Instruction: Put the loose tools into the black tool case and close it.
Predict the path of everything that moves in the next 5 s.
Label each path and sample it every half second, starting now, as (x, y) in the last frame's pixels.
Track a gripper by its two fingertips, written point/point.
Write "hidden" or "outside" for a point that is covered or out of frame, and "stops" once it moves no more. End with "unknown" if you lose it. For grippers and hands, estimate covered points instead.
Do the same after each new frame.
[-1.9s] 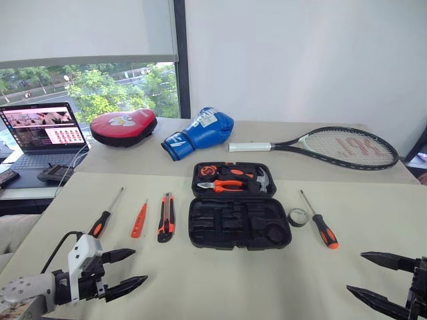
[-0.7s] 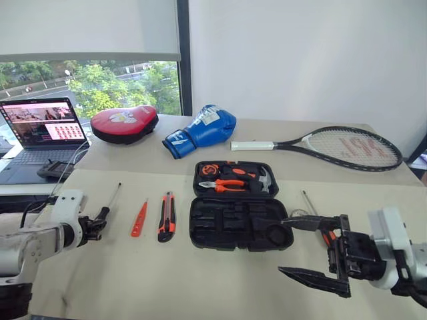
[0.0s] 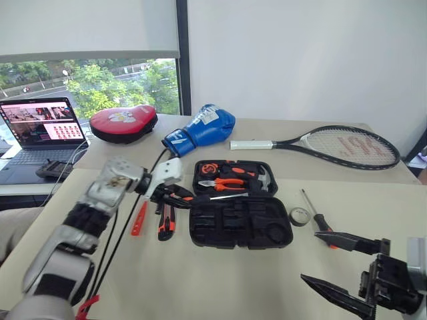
black and orange flathead screwdriver: (212, 198) (227, 197) (228, 201) (226, 200) (227, 201) (229, 205) (225, 206) (223, 205) (221, 204) stops
black and orange Phillips screwdriver: (322, 222) (326, 223) (326, 222) (325, 222) (326, 222) (326, 226) (321, 224) (321, 223) (310, 211) (271, 203) (244, 208)
left gripper: (194, 196)/(193, 206) (212, 196)/(210, 203) (215, 195)/(213, 204) (219, 184)/(218, 201) (227, 192)/(225, 212) (226, 201)/(224, 211) (222, 194)/(220, 199) (219, 197)/(220, 219) (216, 196)/(221, 226) (187, 199)/(196, 226) (154, 218)/(162, 245)
right gripper: (314, 234)/(300, 275) (332, 225)/(312, 261) (331, 226)/(309, 262) (330, 229)/(307, 266) (327, 223)/(303, 258) (341, 215)/(312, 240) (340, 215)/(312, 236) (335, 219)/(313, 230) (322, 208)/(306, 215) (284, 200)/(275, 209) (256, 202)/(251, 213)

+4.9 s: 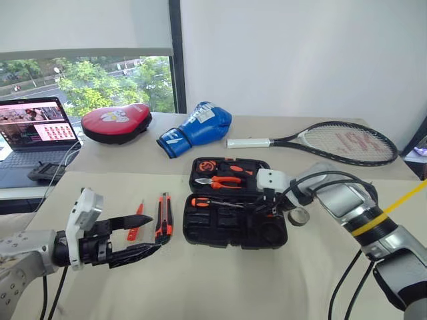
black and orange Phillips screwdriver: (245, 207) (242, 210) (240, 211) (240, 214) (241, 216) (242, 216) (244, 215) (248, 215) stops
orange voltage tester pen: (136, 223) (134, 223) (131, 223) (132, 225) (135, 225) (134, 224) (142, 213) (186, 209) (214, 213) (216, 214) (218, 214)
left gripper: (153, 219)/(161, 245) (157, 218)/(166, 245) (159, 215)/(169, 242) (158, 211)/(168, 235) (137, 209)/(156, 222) (124, 219)/(148, 222) (135, 217)/(149, 219) (176, 208)/(178, 214) (202, 208)/(200, 216) (206, 210)/(204, 217) (208, 209)/(206, 216)
right gripper: (258, 203)/(252, 213) (250, 201)/(247, 215) (244, 201)/(242, 213) (242, 208)/(241, 214) (253, 213)/(252, 229) (266, 202)/(261, 231) (272, 197)/(263, 229) (285, 205)/(272, 237) (304, 216)/(288, 248) (311, 220)/(294, 252) (311, 221)/(295, 253)

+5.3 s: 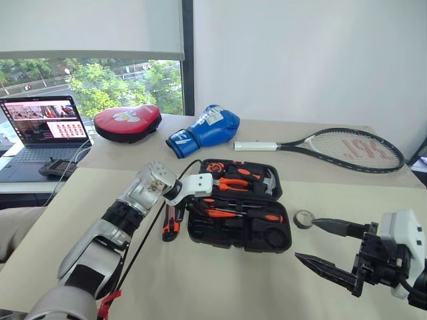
left gripper: (209, 209)/(207, 216) (210, 208)/(207, 218) (211, 208)/(208, 220) (219, 189)/(217, 194) (220, 205)/(218, 209) (219, 215)/(217, 219) (216, 217)/(214, 221) (216, 209)/(213, 213) (222, 207)/(219, 211) (227, 205)/(224, 209) (227, 206)/(225, 210)

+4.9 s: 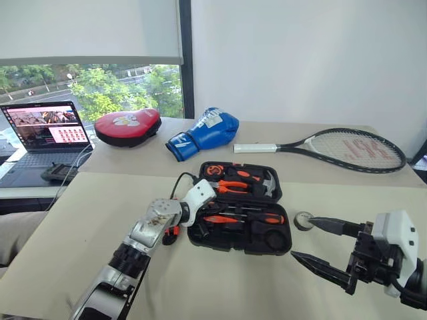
orange and black utility knife: (171, 220) (170, 220) (173, 219) (171, 220) (172, 219) (167, 219) (193, 197) (231, 227) (226, 232) stops
left gripper: (229, 206)/(226, 210) (222, 205)/(220, 209) (217, 208)/(215, 213) (209, 193)/(208, 198) (172, 200)/(189, 205) (161, 221)/(177, 223) (185, 197)/(190, 211) (219, 222)/(220, 235) (218, 226)/(217, 241) (225, 197)/(227, 206) (227, 222)/(226, 227)
right gripper: (308, 220)/(290, 251) (306, 218)/(289, 250) (305, 219)/(289, 251) (305, 219)/(289, 251) (303, 215)/(289, 247) (301, 210)/(291, 244) (294, 217)/(284, 253) (304, 234)/(290, 272) (304, 236)/(289, 275) (306, 236)/(290, 274) (310, 234)/(294, 272)

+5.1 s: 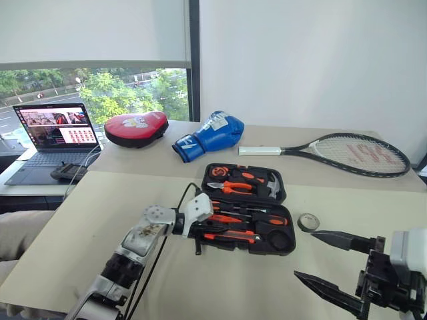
black tool case: (244, 210) (240, 211) (237, 209) (236, 209) (236, 208) (235, 208) (234, 208) (233, 207) (232, 207) (233, 208) (240, 215)
black and orange flathead screwdriver: (232, 208) (228, 209) (225, 207) (224, 207) (224, 207) (223, 207) (222, 207) (221, 207) (220, 207) (220, 209) (224, 217)
black and orange Phillips screwdriver: (255, 218) (251, 219) (248, 217) (247, 217) (247, 216) (246, 216) (246, 216) (244, 216) (243, 215) (245, 219) (250, 228)
orange voltage tester pen: (223, 219) (219, 220) (216, 219) (215, 219) (215, 219) (214, 219) (213, 219) (212, 219) (211, 219) (211, 222) (214, 229)
orange and black utility knife: (228, 235) (226, 237) (224, 236) (223, 236) (223, 236) (222, 235) (222, 235) (220, 236) (219, 236) (219, 240) (221, 249)
roll of electrical tape: (308, 223) (304, 222) (301, 220) (295, 222) (283, 229) (272, 235) (272, 237) (271, 237) (270, 237) (270, 242) (274, 254)
left gripper: (228, 227)/(225, 231) (229, 221)/(230, 229) (219, 202)/(224, 225) (214, 204)/(223, 238) (206, 208)/(216, 240) (199, 211)/(210, 241) (196, 209)/(203, 233) (196, 196)/(201, 214) (197, 183)/(199, 194) (194, 177)/(195, 183) (189, 185)/(188, 191)
right gripper: (310, 233)/(294, 271) (312, 227)/(293, 258) (311, 216)/(293, 237) (302, 215)/(289, 231) (287, 222)/(276, 238) (274, 228)/(265, 243) (261, 223)/(259, 237) (264, 208)/(262, 219) (268, 193)/(266, 200) (273, 189)/(271, 194) (288, 202)/(287, 208)

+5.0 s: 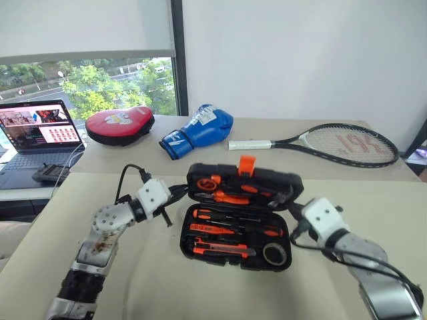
black tool case: (240, 215) (234, 234) (229, 221) (228, 211) (228, 209) stops
left gripper: (189, 185)/(188, 191) (168, 205)/(173, 219) (171, 203)/(175, 211) (188, 204)/(189, 213) (205, 207)/(207, 226) (219, 210)/(221, 237) stops
right gripper: (288, 202)/(287, 208) (297, 259)/(293, 275) (284, 246)/(280, 255) (267, 220)/(260, 229) (258, 218)/(246, 231) (250, 216)/(235, 231) (249, 222)/(239, 233) (249, 228)/(242, 235) (243, 240)/(238, 245) (241, 237)/(237, 242) (240, 235)/(236, 239)

